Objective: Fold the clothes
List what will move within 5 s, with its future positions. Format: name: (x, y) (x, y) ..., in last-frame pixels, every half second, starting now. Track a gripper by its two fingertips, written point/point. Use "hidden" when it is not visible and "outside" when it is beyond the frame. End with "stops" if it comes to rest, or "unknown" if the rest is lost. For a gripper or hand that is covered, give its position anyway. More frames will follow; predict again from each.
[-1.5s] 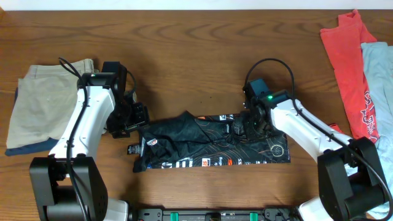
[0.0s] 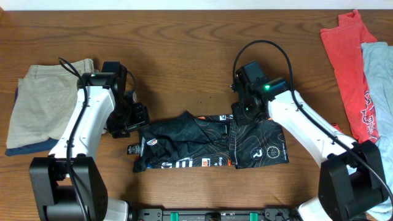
black printed jersey: (211, 142) (211, 142) (208, 144) (208, 144) (208, 144) (196, 144) (198, 144) (208, 145) (212, 146) (216, 147) (217, 147)
robot's left gripper: (131, 134)/(149, 128) (130, 134)/(149, 128) (131, 137)/(150, 131) (135, 151)/(152, 146) (148, 145)/(149, 145) (129, 137)/(130, 137) (161, 124)/(162, 124) (214, 142)/(215, 142) (227, 144)/(227, 144) (231, 143)/(249, 146) (192, 123)/(215, 122)
robot's right gripper: (236, 119)/(246, 116) (231, 123)/(241, 121) (225, 122)/(236, 120) (243, 111)/(257, 109) (248, 113)/(261, 112) (278, 112)/(293, 112) (293, 112)/(310, 114) (294, 112)/(311, 115) (293, 112)/(311, 115) (292, 112)/(310, 115) (282, 113)/(302, 115)

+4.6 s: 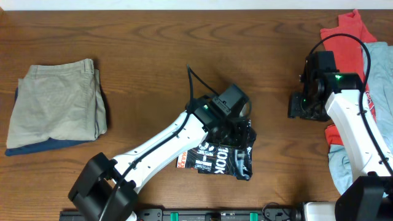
black printed jersey: (217, 147) (217, 147) (218, 147) (223, 147) (171, 126) (115, 103) (70, 85) (67, 90) (64, 92) stops
robot's left gripper: (231, 143)/(249, 146) (181, 117)/(206, 115) (180, 128)/(203, 131) (204, 131)/(204, 131) (167, 96)/(168, 96) (84, 67)/(85, 67) (28, 94)/(28, 94) (12, 113)/(32, 87) (69, 85)/(95, 68) (128, 113)/(159, 111) (125, 123)/(159, 123)
robot's right gripper: (291, 112)/(310, 115) (281, 113)/(300, 115) (280, 114)/(299, 115) (280, 114)/(299, 116) (280, 114)/(299, 115) (280, 113)/(299, 115) (280, 113)/(299, 115) (280, 113)/(299, 115) (279, 112)/(299, 114) (277, 108)/(305, 113) (284, 118)/(313, 127)

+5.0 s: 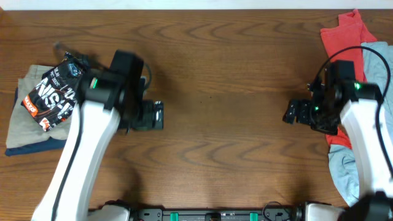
robot's left gripper: (125, 123)/(159, 123) (106, 133)/(143, 134) (104, 137)/(140, 137) (104, 137)/(140, 137) (104, 137)/(140, 137) (103, 137)/(140, 137) (103, 137)/(140, 137) (103, 137)/(140, 137) (97, 140)/(134, 137) (94, 144)/(127, 136) (99, 124)/(131, 120)
robot's right gripper: (284, 118)/(313, 127) (301, 119)/(335, 126) (298, 139)/(332, 147) (297, 145)/(331, 153) (288, 127)/(322, 127) (285, 122)/(317, 123) stops

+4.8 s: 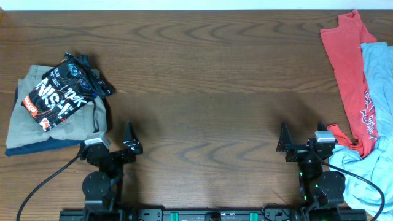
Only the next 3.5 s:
robot's left gripper: (98, 128)/(129, 122) (103, 126)/(134, 122) (103, 126)/(134, 122) (104, 125)/(137, 124) (109, 123)/(142, 126) stops

